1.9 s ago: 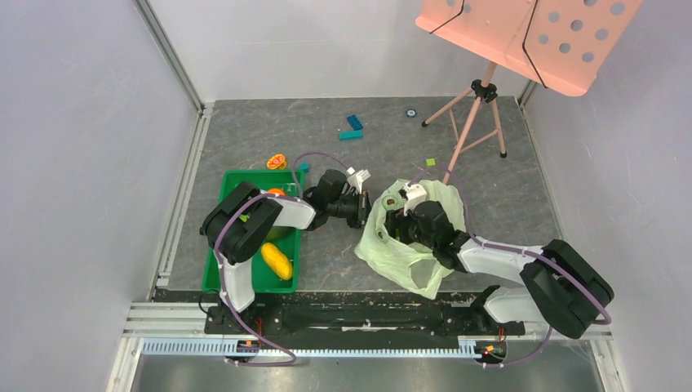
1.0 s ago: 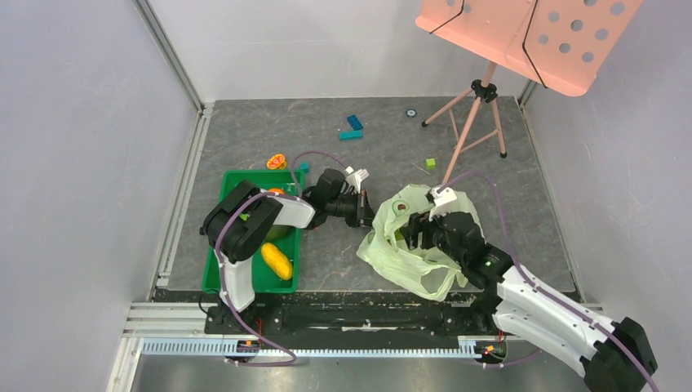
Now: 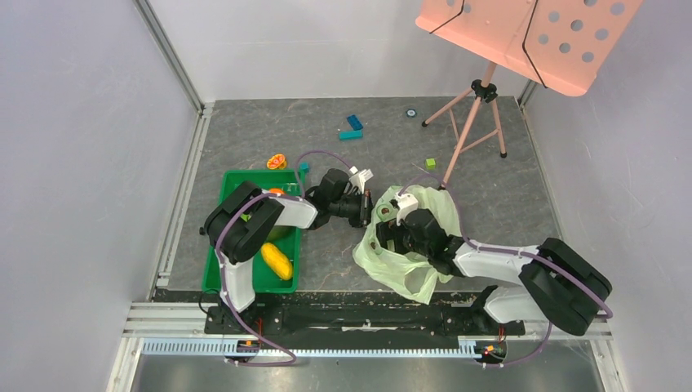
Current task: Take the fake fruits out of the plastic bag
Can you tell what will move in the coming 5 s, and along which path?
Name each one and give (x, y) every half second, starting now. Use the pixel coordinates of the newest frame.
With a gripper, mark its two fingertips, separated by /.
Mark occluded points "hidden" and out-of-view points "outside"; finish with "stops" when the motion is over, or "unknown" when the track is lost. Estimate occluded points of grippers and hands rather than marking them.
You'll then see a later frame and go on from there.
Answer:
light green plastic bag: (408, 238) (414, 237) (413, 234) (409, 233) (409, 234) (418, 228) (424, 221) (425, 219) (422, 226) (414, 235) (408, 241)
robot's left gripper: (387, 228)/(387, 228) (386, 228)/(386, 228) (375, 227)/(375, 227) (372, 227)/(372, 227) (373, 226)/(373, 226) (380, 218)/(380, 218) (394, 197)/(394, 197) (397, 197)/(397, 197) (388, 213)/(388, 213) (392, 208)/(392, 208) (393, 203)/(393, 203)
robot's right gripper: (372, 245)/(396, 235) (388, 229)/(405, 222) (407, 226)/(425, 219) (414, 224)/(430, 216) (407, 235)/(412, 233) (409, 235)/(417, 232) (414, 213)/(422, 211) (410, 215)/(425, 211) (401, 231)/(405, 229) (350, 259)/(354, 256) (363, 239)/(369, 235)

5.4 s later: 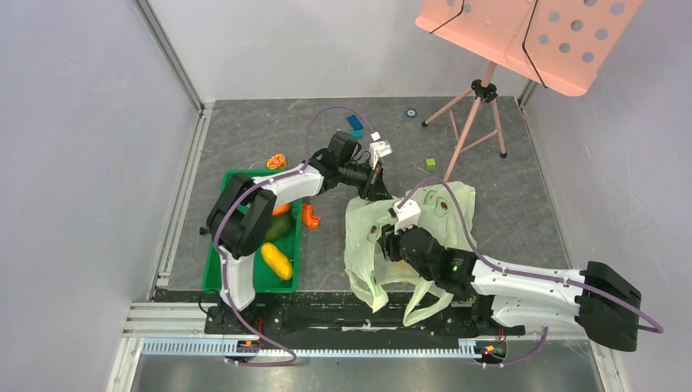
light green plastic bag: (408, 243) (413, 236) (414, 232) (413, 229) (412, 227) (412, 226) (420, 232) (420, 231) (420, 230) (412, 223) (412, 221)
robot's left gripper: (394, 202)/(394, 202) (394, 204)/(394, 204) (394, 205)/(394, 205) (394, 206)/(394, 206) (394, 206)/(394, 206) (394, 207)/(394, 207) (396, 205)/(396, 205) (384, 203)/(384, 203) (377, 196)/(377, 196) (358, 190)/(358, 190) (360, 193)/(360, 193)
robot's right gripper: (378, 237)/(388, 232) (383, 232)/(401, 224) (390, 219)/(406, 213) (387, 222)/(410, 213) (385, 225)/(409, 215) (388, 221)/(397, 216) (400, 225)/(409, 220) (409, 240)/(419, 235) (410, 246)/(419, 242) (415, 246)/(424, 243) (419, 254)/(429, 251)

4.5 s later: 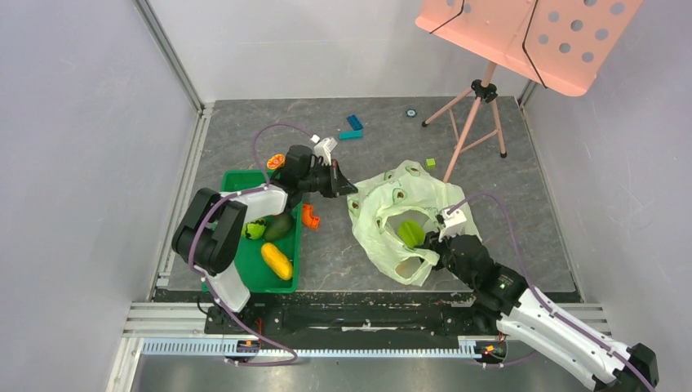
green star fruit: (411, 233) (415, 238) (422, 220) (426, 204) (385, 204) (312, 199) (263, 188) (245, 183) (242, 185) (251, 195) (251, 195)
robot's left gripper: (357, 190)/(357, 190) (360, 193)/(360, 193) (358, 194)/(358, 194) (352, 191)/(359, 191) (311, 146)/(335, 146) (231, 166)/(261, 163) (219, 175)/(251, 172) (216, 177)/(249, 176) (218, 179)/(251, 179) (218, 182)/(251, 183) (239, 198)/(270, 199)
robot's right gripper: (415, 247)/(425, 244) (419, 253)/(429, 250) (423, 233)/(433, 231) (428, 220)/(438, 216) (394, 217)/(403, 211) (318, 214)/(324, 205) (266, 195)/(269, 185) (250, 192)/(253, 182) (257, 196)/(261, 180) (263, 204)/(271, 176) (308, 187)/(329, 159)

